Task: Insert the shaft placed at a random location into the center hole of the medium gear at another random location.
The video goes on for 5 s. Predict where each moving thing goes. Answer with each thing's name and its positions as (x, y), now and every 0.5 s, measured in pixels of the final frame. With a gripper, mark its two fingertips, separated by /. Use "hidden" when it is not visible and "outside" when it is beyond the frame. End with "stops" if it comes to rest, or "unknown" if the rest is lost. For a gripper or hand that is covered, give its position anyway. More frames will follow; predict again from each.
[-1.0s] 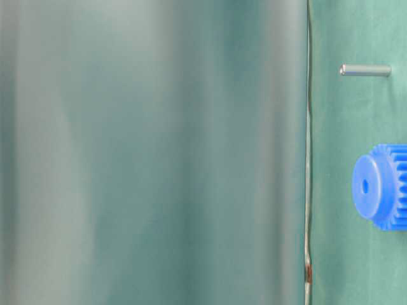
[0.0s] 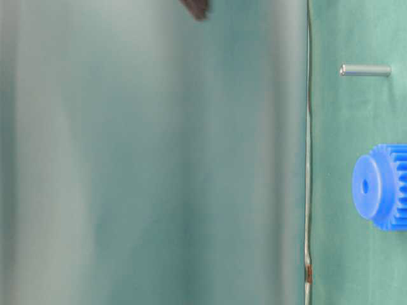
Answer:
silver metal shaft: (366, 71) (366, 71) (366, 71) (365, 71) (354, 72) (326, 69) (304, 80) (282, 91) (277, 143) (286, 175) (305, 180)
black robot gripper: (204, 19)/(197, 19) (315, 60)/(298, 58) (354, 81)/(333, 75) (354, 80)/(339, 76) (342, 79)/(336, 76) (313, 76)/(308, 73) (291, 87)/(287, 84) (270, 98)/(266, 95) (263, 151)/(259, 146) (272, 182)/(269, 177) (290, 189)/(286, 183)

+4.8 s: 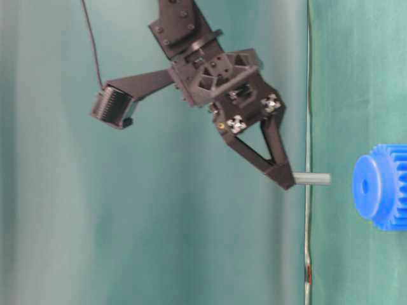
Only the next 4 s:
silver metal shaft: (305, 179) (304, 183) (303, 187) (322, 188) (346, 188) (359, 187) (375, 187) (375, 187) hidden
black robot gripper: (290, 187)/(286, 182) (289, 191)/(286, 186) (289, 196)/(285, 190) (309, 199)/(305, 193) (333, 200)/(329, 193) (345, 199)/(342, 193) (361, 200)/(357, 193) (364, 202)/(355, 193) (373, 209)/(350, 193)

